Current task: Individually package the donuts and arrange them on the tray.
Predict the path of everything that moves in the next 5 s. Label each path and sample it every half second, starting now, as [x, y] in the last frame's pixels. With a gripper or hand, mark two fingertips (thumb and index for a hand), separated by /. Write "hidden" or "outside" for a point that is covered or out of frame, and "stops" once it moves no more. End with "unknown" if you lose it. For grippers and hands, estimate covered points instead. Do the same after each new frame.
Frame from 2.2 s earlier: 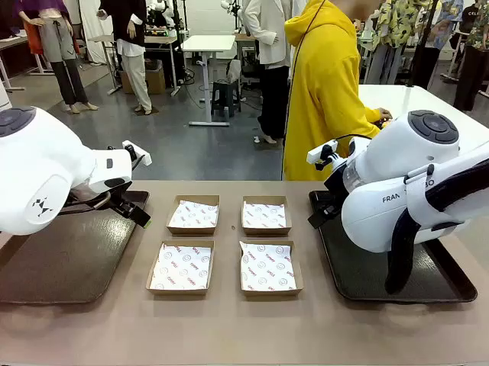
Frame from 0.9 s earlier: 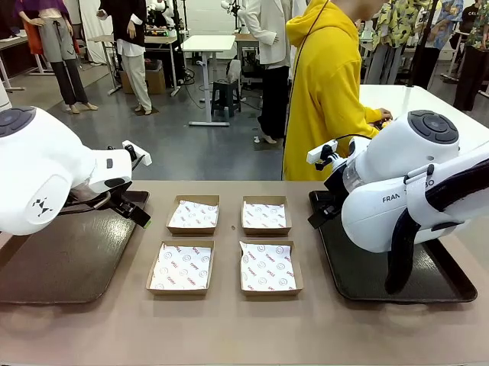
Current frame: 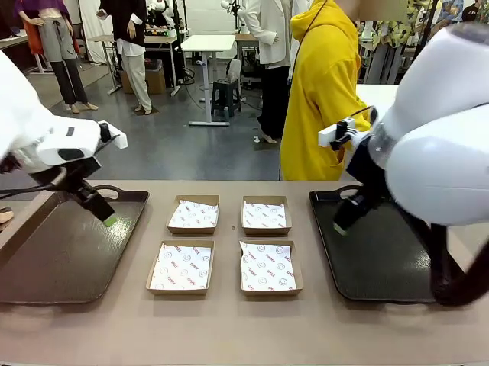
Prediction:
small black serving tray: hidden [384, 133] [357, 133] [326, 135] [291, 138] [256, 141] [239, 146] [233, 152] [227, 161] [229, 160] [237, 156]
chocolate glazed donut: hidden hidden hidden [344, 132] [309, 137] [275, 142] [260, 146] [257, 152] [253, 161] [254, 160] [261, 156]
red glazed donut: hidden hidden hidden [316, 134] [278, 136] [240, 139] [220, 142] [211, 149] [204, 160] [206, 159] [215, 155]
yellow glazed donut: hidden [378, 124] [355, 122] [330, 123] [302, 126] [274, 129] [262, 133] [258, 138] [251, 145] [251, 144] [257, 140]
dark donut with white sprinkles: hidden hidden hidden [305, 124] [274, 125] [244, 127] [228, 130] [220, 135] [211, 143] [212, 143] [219, 139]
hand on the left: outside outside outside [288, 130]/[281, 135] [253, 131]/[246, 134] [218, 132]/[212, 134] [197, 135]/[191, 136] [186, 140]/[180, 143] [175, 149]/[169, 154] [177, 149]/[171, 153] [184, 145]/[179, 150]
hand on the right: outside [378, 118]/[384, 119] [368, 121]/[374, 123] [350, 124]/[357, 127] [323, 130]/[330, 133] [295, 135]/[303, 139] [284, 140]/[293, 145] [282, 145]/[293, 152] [276, 151]/[287, 157] [276, 150]/[288, 156] [282, 147]/[294, 152]
robot's left gripper: [109, 223]/[86, 202] [103, 224]/[80, 202] [115, 214]/[95, 205] [74, 166]/[87, 189] [15, 152]/[49, 194] [28, 188]/[41, 228] [29, 187]/[38, 226] [31, 191]/[40, 230] stops
robot's right gripper: [373, 208]/[343, 231] [384, 210]/[354, 234] [375, 197]/[347, 199] [418, 164]/[426, 131] [431, 219]/[446, 182] [445, 232]/[456, 197] stops

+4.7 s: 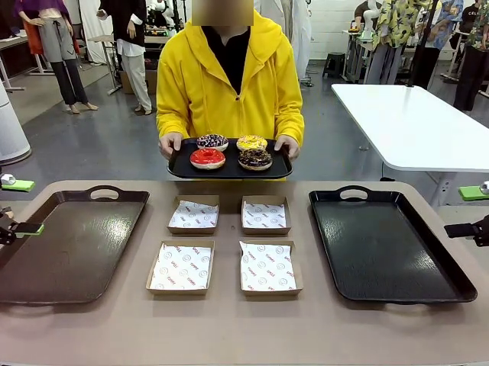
small black serving tray: [230, 159] [241, 153] [246, 150] [247, 148] [247, 146] stops
chocolate glazed donut: [255, 159] [265, 153] [269, 150] [270, 147] [271, 145] stops
red glazed donut: [207, 159] [220, 153] [225, 149] [227, 146] [228, 144] stops
yellow glazed donut: [251, 143] [261, 138] [265, 135] [266, 134] stops
dark donut with white sprinkles: [212, 143] [223, 137] [228, 134] [230, 133] stops
hand on the left: [177, 149]/[171, 153] [189, 143]/[184, 148] [196, 140]/[190, 145] [199, 140]/[192, 144] [201, 140]/[194, 144] stops
hand on the right: [276, 149]/[288, 156] [286, 145]/[297, 150] [291, 142]/[301, 147] [292, 142]/[302, 146] [294, 141]/[303, 145] [294, 141]/[304, 145] [294, 142]/[304, 146] outside outside outside [296, 133]/[301, 140]
robot's right gripper: [448, 231]/[459, 196] [448, 231]/[459, 196] [446, 230]/[456, 195] [385, 194]/[366, 163] [338, 226]/[300, 213] [325, 244]/[287, 239] [326, 245]/[287, 240] [339, 259]/[299, 267] [323, 262]/[284, 267] [316, 260]/[279, 263] [300, 263]/[290, 264]

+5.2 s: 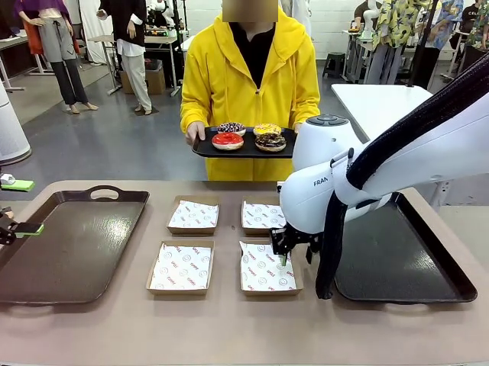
paper-lined cardboard box: [270, 268] [274, 271] [270, 267] [261, 243] [262, 205] [264, 181] [267, 156] stops
small black serving tray: [247, 143] [247, 143] [246, 143] [245, 142] [245, 141] [245, 142] [246, 143] [245, 144] [241, 145] [238, 147] [230, 149]
chocolate glazed donut: [270, 143] [270, 143] [270, 142] [269, 141] [268, 140] [268, 140] [267, 141] [255, 129] [260, 152] [262, 158] [262, 158]
red glazed donut: [228, 142] [228, 142] [227, 142] [226, 140] [226, 139] [226, 140] [226, 141] [226, 142] [222, 142] [219, 144] [212, 146]
yellow glazed donut: [267, 130] [267, 130] [267, 130] [266, 129] [265, 129] [266, 130] [266, 132] [266, 133] hidden [261, 136] [253, 136]
dark donut with white sprinkles: [231, 130] [231, 130] [231, 129] [230, 128] [230, 128] [231, 129] [231, 130] [230, 130] [228, 132] [225, 133] [217, 135]
hand on the left: [202, 139]/[195, 142] [202, 139]/[194, 142] [201, 139]/[194, 142] [200, 138]/[193, 141] [200, 137]/[192, 140] [201, 137]/[193, 140] [202, 138]/[194, 141] [201, 138]/[193, 141] [198, 138]/[191, 141] [194, 140]/[187, 142] [186, 142]/[178, 145]
hand on the right: [296, 133]/[301, 140] [296, 134]/[302, 140] [296, 134]/[302, 140] outside outside outside [256, 133]/[261, 140] [239, 120]/[246, 129] [242, 147]/[254, 155] [264, 125]/[270, 121] outside
robot's right gripper: [303, 262]/[289, 263] [299, 263]/[294, 263] [295, 261]/[294, 261] [286, 223]/[286, 223] [293, 184]/[292, 184] [292, 153]/[292, 153] stops

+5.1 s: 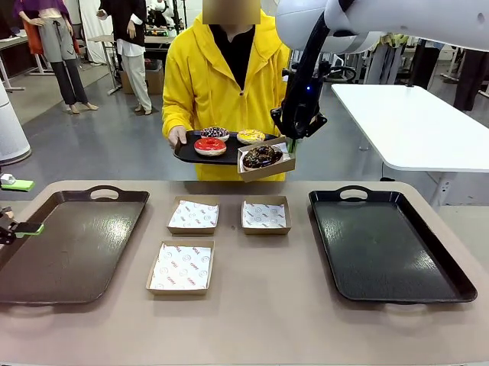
paper-lined cardboard box: [267, 159] [321, 156] [348, 188] [370, 215] [370, 215] [370, 217] [370, 220] [368, 233] [364, 252] [364, 257] [367, 260]
small black serving tray: [228, 149] [229, 150] [233, 149] [238, 146] [245, 144] [247, 143] stops
chocolate glazed donut: [262, 158] [315, 155] [342, 190] [363, 218] [363, 218] [363, 220] [363, 224] [361, 236] [358, 254] [358, 259] [360, 263]
red glazed donut: [210, 146] [209, 149] [212, 147] [217, 144] [224, 142] [226, 140] stops
yellow glazed donut: [251, 136] [249, 137] [253, 136] [257, 134] [263, 132] [265, 131] stops
dark donut with white sprinkles: [215, 135] [212, 136] [216, 134] [220, 132] [226, 130] [228, 129] stops
hand on the left: [184, 143]/[176, 146] [182, 145]/[174, 147] [185, 143]/[178, 145] [189, 141]/[182, 144] [198, 139]/[189, 142] [200, 136]/[192, 139] stops
hand on the right: outside [277, 142]/[286, 146] [281, 140]/[289, 144] [285, 138]/[293, 143] [291, 137]/[298, 141] stops
robot's left gripper: [32, 190]/[40, 229] [84, 163]/[72, 200] [141, 163]/[109, 189] [172, 203]/[133, 212] [183, 231]/[144, 236] [182, 229]/[143, 234] [183, 230]/[143, 235] [185, 241]/[145, 244] [177, 256]/[136, 257] [176, 261]/[136, 263] [178, 264]/[139, 266]
robot's right gripper: [293, 151]/[292, 151] [349, 149]/[349, 149] [394, 189]/[394, 189] [394, 207]/[394, 207] [394, 206]/[393, 206] [394, 206]/[394, 206] [394, 207]/[394, 207] [393, 227]/[393, 227] [389, 241]/[389, 241] [389, 249]/[389, 249] [392, 252]/[391, 252]

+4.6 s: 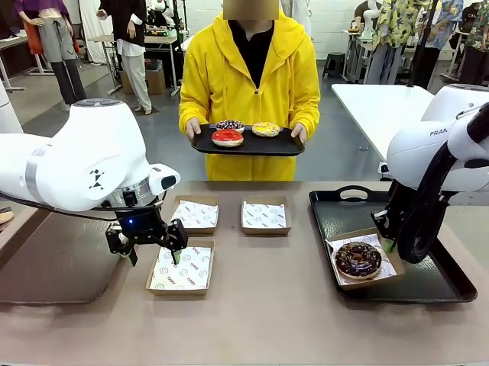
paper-lined cardboard box: [181, 268] [181, 268] [181, 268] [181, 268] [181, 268] [182, 268] [186, 262] [190, 227] [189, 185] [195, 180] [196, 179]
hand on the right: [293, 136]/[301, 140] [294, 136]/[303, 141] [294, 136]/[303, 141] [294, 137]/[303, 142] [294, 138]/[303, 142] [293, 138]/[303, 143] [293, 139]/[302, 143] [295, 139]/[304, 145] [297, 135]/[308, 142] [241, 128]/[248, 136] [222, 129]/[218, 139]
robot's left gripper: [176, 263]/[136, 265] [177, 264]/[138, 265] [173, 266]/[135, 266] [169, 268]/[140, 267] [166, 269]/[146, 269] [160, 272]/[158, 272] [161, 270]/[160, 270] [164, 224]/[164, 224] [162, 180]/[162, 180] [171, 178]/[171, 178] [172, 175]/[172, 175]
robot's right gripper: [389, 250]/[389, 250] [392, 252]/[392, 252] [392, 253]/[392, 253] [398, 254]/[387, 253] [406, 253]/[380, 250] [410, 251]/[374, 247] [409, 244]/[372, 237] [453, 206]/[429, 183] outside outside outside

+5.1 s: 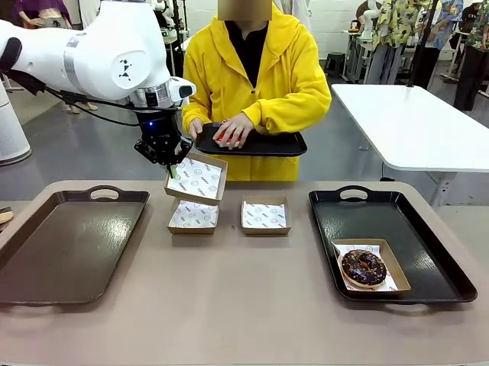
paper-lined cardboard box: [196, 178] [197, 178] [197, 179] [197, 180] [196, 179] [191, 177] [159, 187] [108, 204] [68, 218] stops
small black serving tray: [251, 140] [247, 141] [240, 143] [235, 145] [235, 147] [231, 148] [232, 148] [235, 148] [238, 148] [242, 147] [246, 146]
red glazed donut: [230, 137] [224, 141] [208, 164] [202, 180] [202, 181] [197, 179] [166, 189] [117, 208] [79, 223] stops
yellow glazed donut: [267, 128] [265, 129] hidden hidden [255, 135] [251, 135] [251, 135] [255, 135] [258, 135] [262, 134] [265, 133]
dark donut with white sprinkles: [233, 126] [229, 127] [224, 129] [219, 130] [218, 132] [214, 133] [214, 133] [218, 133] [221, 133] [225, 133] [229, 132]
hand on the left: [199, 132]/[195, 137] [195, 132]/[191, 138] [189, 132]/[186, 138] [185, 133]/[182, 140] [183, 135]/[180, 141] [180, 135]/[176, 141] [180, 136]/[176, 142] [183, 139]/[178, 144] [186, 140]/[180, 145] [190, 139]/[185, 144] [194, 139]/[189, 143]
hand on the right: [221, 130]/[214, 140] [214, 133]/[210, 144] [194, 155]/[196, 170] [207, 152]/[209, 173] [280, 123]/[284, 139] [279, 137]/[286, 144] [280, 142]/[288, 146] [282, 142]/[291, 146] [285, 141]/[294, 146] [290, 142]/[298, 146] [296, 143]/[303, 146]
robot's left gripper: [173, 175]/[172, 175] [174, 176]/[173, 176] [173, 176]/[173, 176] [173, 176]/[173, 176] [173, 176]/[173, 176] [173, 175]/[172, 175] [113, 166]/[112, 166] [56, 196]/[55, 196] [35, 219]/[35, 219] stops
robot's right gripper: outside outside outside outside outside outside [479, 198]/[465, 164] [393, 190]/[365, 166] [369, 201]/[341, 179] [369, 200]/[341, 179] [370, 195]/[339, 180]

